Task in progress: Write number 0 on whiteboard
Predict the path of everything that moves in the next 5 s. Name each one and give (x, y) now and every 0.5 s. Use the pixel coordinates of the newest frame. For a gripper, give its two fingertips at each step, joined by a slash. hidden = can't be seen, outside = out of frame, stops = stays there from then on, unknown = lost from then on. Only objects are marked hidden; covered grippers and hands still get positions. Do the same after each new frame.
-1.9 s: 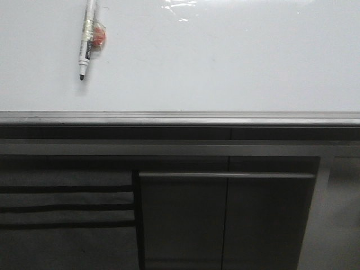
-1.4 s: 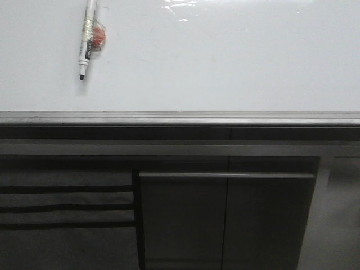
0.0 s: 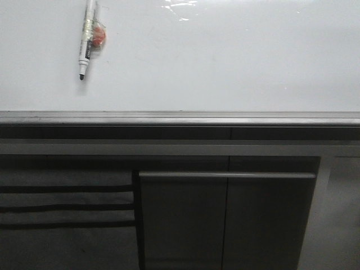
whiteboard marker with taped red magnet: (89, 37) (89, 37) (89, 37) (89, 37) (89, 37) (88, 35) (88, 33) (41, 11) (108, 46) (141, 53) (149, 46)
robot's left gripper: outside outside (1, 19)/(29, 18) (62, 46)/(86, 48) (72, 52)/(89, 54) (77, 58)/(89, 59) (78, 59)/(83, 60) (17, 39)/(22, 41) (50, 85)/(49, 90) (90, 93)/(89, 99) (99, 85)/(98, 91)
robot's right gripper: outside outside outside outside outside outside outside outside (258, 56)/(256, 47) (200, 7)/(199, 2) (196, 2)/outside

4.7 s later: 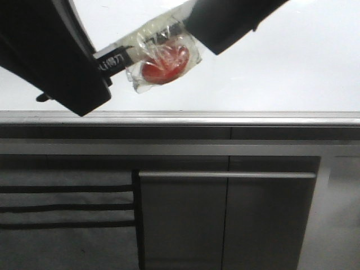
whiteboard marker with taped red magnet: (150, 46) (148, 47) (149, 41) (178, 28) (207, 14) (204, 19) (202, 37) (203, 59) (186, 54) (174, 30) (187, 49)
robot's left gripper: (97, 86)/(97, 92) (97, 86)/(96, 92) (109, 62)/(110, 87) outside outside outside outside outside outside outside (88, 17)/(95, 33)
robot's right gripper: (198, 6)/(198, 1) (197, 3)/(197, 1) (196, 0)/outside outside outside (222, 9)/(229, 12) (215, 16)/(223, 18) (207, 58)/(214, 59) (205, 22)/(212, 23) (198, 2)/(205, 2) (221, 16)/(220, 10)

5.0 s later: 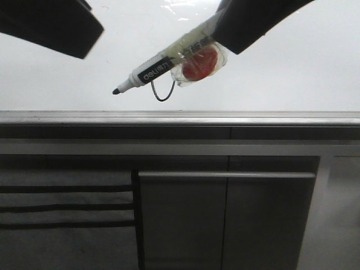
whiteboard marker with taped red magnet: (187, 49) (179, 49) (178, 48) (179, 48) (112, 17) (57, 19) (53, 32) (53, 37) stops
robot's left gripper: (88, 17)/(95, 33) (137, 70)/(144, 92) (145, 66)/(150, 79) (146, 71)/(148, 78) (98, 47)/(101, 51) (42, 33)/(47, 34) (47, 56)/(52, 57) (33, 32)/(52, 34) outside outside outside
robot's right gripper: (221, 16)/(220, 10) (214, 14)/(212, 7) (214, 14)/(211, 6) (214, 14)/(211, 5) outside outside outside outside outside outside outside

